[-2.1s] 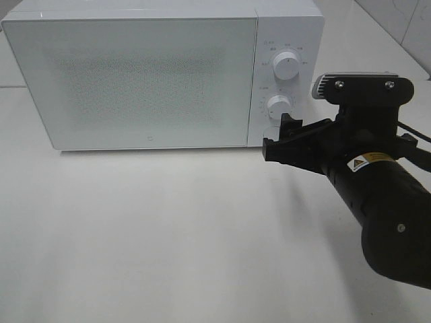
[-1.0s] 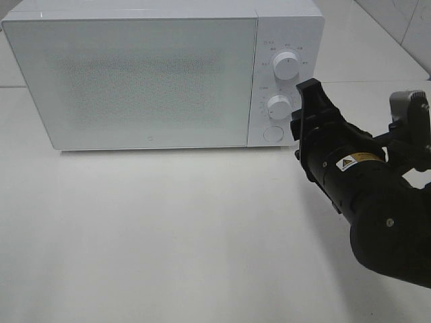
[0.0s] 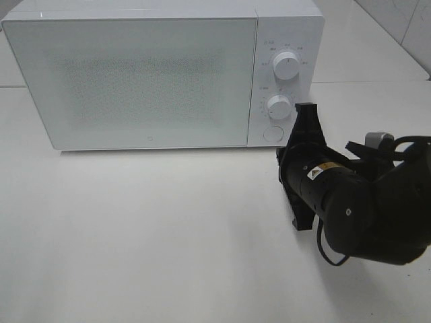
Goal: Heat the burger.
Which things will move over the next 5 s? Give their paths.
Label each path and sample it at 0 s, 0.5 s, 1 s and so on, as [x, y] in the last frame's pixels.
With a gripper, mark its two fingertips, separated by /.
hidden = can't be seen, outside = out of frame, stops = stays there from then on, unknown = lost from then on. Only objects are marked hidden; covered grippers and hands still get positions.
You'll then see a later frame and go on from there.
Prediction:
white microwave door: [139, 83] [139, 83] [139, 83] [139, 83] [139, 83] [139, 83] [127, 105] [115, 126] [57, 159] [33, 171] [26, 175]
right gripper: [283, 149]/[284, 156] [281, 133]/[282, 139] [276, 132]/[276, 137] [273, 133]/[273, 138] [272, 130]/[272, 135] [273, 129]/[273, 134] [272, 130]/[272, 135] [271, 131]/[271, 136] [272, 130]/[272, 135] [259, 138]/[261, 143] [247, 153]/[251, 158]

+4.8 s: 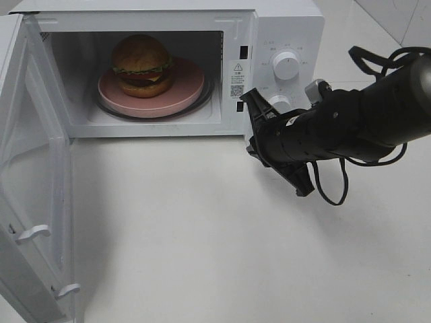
right gripper: [249, 145]/[251, 151] [245, 168]/[250, 172] [258, 191]/[263, 194] [286, 177]/[291, 182] [267, 163]/[276, 170] [241, 150]/[254, 159] [215, 136]/[230, 148] [189, 123]/[200, 142] [173, 115]/[182, 139] [166, 112]/[173, 135] [168, 113]/[172, 126]

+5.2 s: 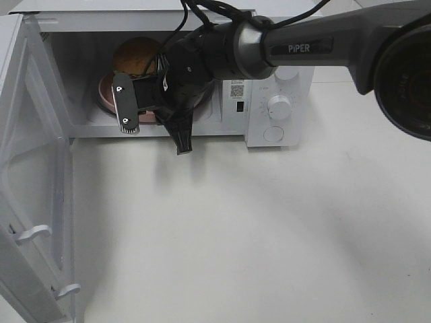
pink plate: [152, 90] [154, 97] [153, 105] [160, 101] [186, 114] [212, 128] [267, 145] [355, 168] [425, 171] [430, 176] hidden
burger: [143, 68] [144, 74] [140, 84] [147, 78] [171, 88] [195, 98] [250, 111] [338, 132] [414, 137] hidden hidden
right gripper: [168, 113]/[171, 122] [173, 124]/[175, 131] [173, 134]/[176, 141] [187, 131]/[190, 138] [227, 145]/[230, 152] [267, 159]/[270, 167] [330, 175]/[333, 183] [411, 201]/[413, 210] [430, 205]/[430, 213] outside [430, 217]/[430, 224]

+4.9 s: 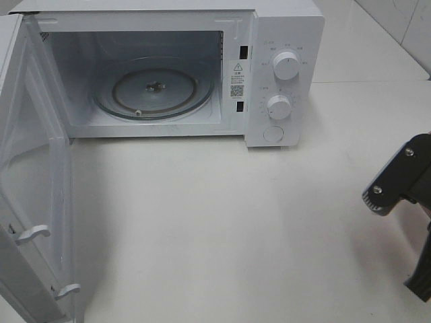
right gripper: [430, 219]/[430, 225] [430, 212]/[430, 219] [430, 214]/[430, 221] [430, 221]/[430, 227] [430, 232]/[430, 219] [408, 214]/[430, 205] outside outside outside outside outside

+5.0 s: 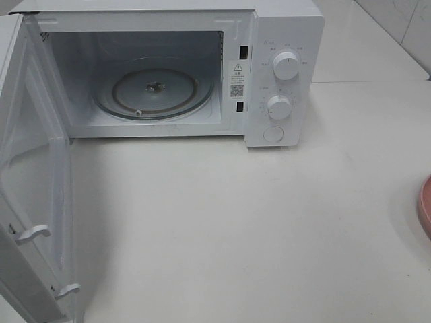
white microwave door: [26, 175] [26, 175] [26, 175] [26, 175] [26, 175] [26, 175] [26, 175] [26, 175] [41, 169] [84, 146] [127, 115]
left gripper: outside outside outside outside outside outside outside outside outside [49, 123]/[53, 127] [99, 103]/[105, 106]

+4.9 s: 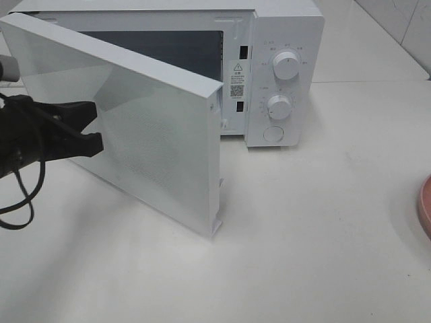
white microwave door: [124, 120] [137, 97] [139, 85] stops
left gripper: [90, 107]/[95, 110] [139, 85]/[144, 88] [176, 71]/[182, 73] [188, 79]/[194, 81] [201, 89]/[208, 92] [211, 112]/[221, 115] [177, 141]/[187, 144] [122, 153]/[132, 156] [55, 122]/[66, 126] outside outside

